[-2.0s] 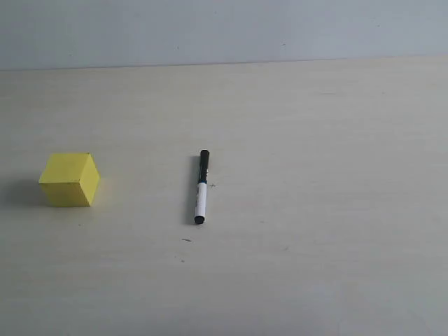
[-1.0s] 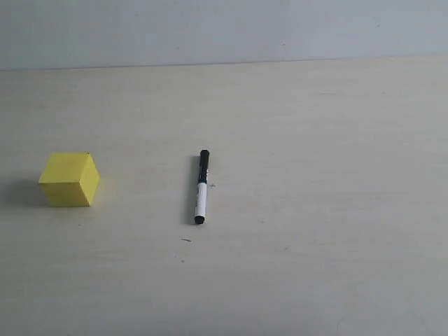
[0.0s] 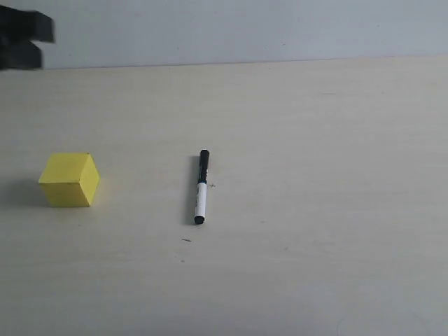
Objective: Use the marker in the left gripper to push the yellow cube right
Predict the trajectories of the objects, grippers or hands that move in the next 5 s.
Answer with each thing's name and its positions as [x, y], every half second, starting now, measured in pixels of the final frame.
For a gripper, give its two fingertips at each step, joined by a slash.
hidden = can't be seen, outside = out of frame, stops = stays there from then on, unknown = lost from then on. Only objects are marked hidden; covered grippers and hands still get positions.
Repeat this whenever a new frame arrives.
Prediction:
black and white marker: [202, 187] [202, 187] [202, 187] [202, 187] [202, 187] [193, 182] [150, 113] hidden [2, 174] [2, 177] [3, 177]
robot's left gripper: [39, 65]/[40, 65] [198, 164]/[208, 166] [194, 183]/[228, 192] [191, 186]/[225, 194] [183, 191]/[216, 199] [189, 193]/[201, 196] [97, 86]/[111, 94] outside outside outside outside

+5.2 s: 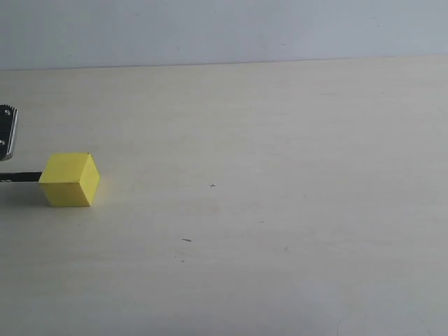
yellow cube: [70, 180] [70, 180] [75, 180] [86, 179] [98, 178] [110, 177] [143, 176] [169, 177] [185, 179] [210, 175] [217, 174]
black and white marker: [3, 177] [3, 178] [4, 180] [5, 186] [6, 191] [27, 178] [60, 175] [85, 176] [89, 177] [123, 170] [150, 178]
robot's left gripper: outside outside outside outside outside [53, 172]/[48, 184] [35, 169]/[31, 181] [77, 172]/[72, 184] [123, 176]/[119, 188] [144, 173]/[141, 185] [143, 177]/[140, 189]

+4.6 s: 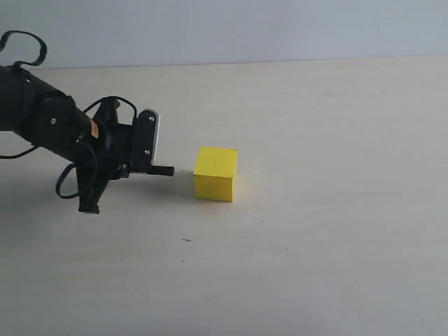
yellow cube: [216, 174] [218, 174] [220, 174] [220, 174] [220, 174] [220, 174] [220, 174] [235, 175] [256, 174] [281, 174] [296, 174]
black and white marker: [130, 168] [155, 180] [143, 168] [131, 162] [102, 161] [83, 162] [109, 170] [143, 173] [164, 173] [204, 174] [216, 174]
robot's left gripper: [130, 169]/[127, 181] [151, 179]/[147, 191] [138, 168]/[138, 181] [126, 166]/[129, 178] [98, 163]/[97, 175] [69, 164]/[69, 176] [76, 171]/[75, 183] [123, 173]/[121, 185] [192, 176]/[191, 189] [184, 166]/[184, 178] [202, 174]/[201, 187]

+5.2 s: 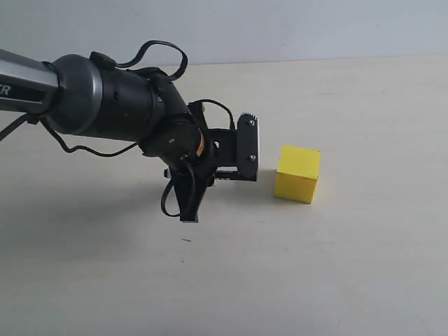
yellow cube: [298, 174] [311, 176] [314, 174] stops
black and white marker: [210, 174] [225, 183] [239, 173] [217, 173] [196, 145] [175, 148] [166, 143] [181, 145] [193, 153] [190, 158] [190, 177]
robot's left gripper: [209, 174]/[208, 187] [224, 182]/[222, 195] [243, 164]/[244, 176] [213, 171]/[214, 184] [190, 144]/[192, 157] [170, 146]/[170, 160] [161, 141]/[162, 154] [182, 152]/[190, 162] [190, 159]/[204, 159] [182, 160]/[195, 158] [184, 186]/[197, 184]

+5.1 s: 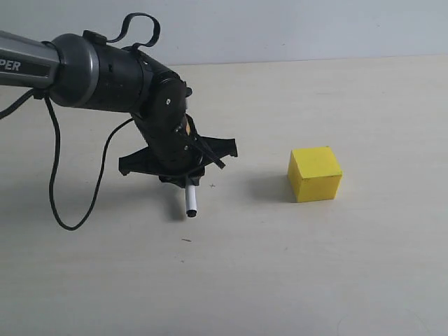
robot's left gripper: [186, 188]/[198, 186] [186, 191]/[198, 190] [186, 191]/[198, 190] [186, 191]/[198, 190] [186, 191]/[198, 190] [184, 196]/[196, 194] [168, 194]/[209, 193] [196, 93]/[200, 94] [169, 59]/[171, 60] [109, 49]/[111, 50] [109, 49]/[110, 50]

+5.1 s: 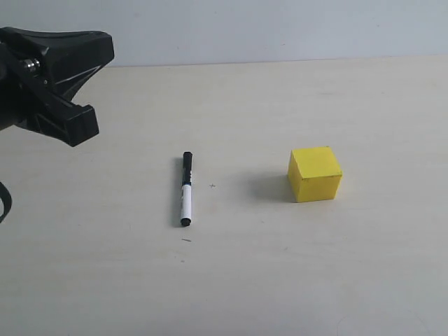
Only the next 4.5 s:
robot's left gripper: [109, 49]/[110, 50] [63, 38]/[65, 39] outside outside outside outside stops

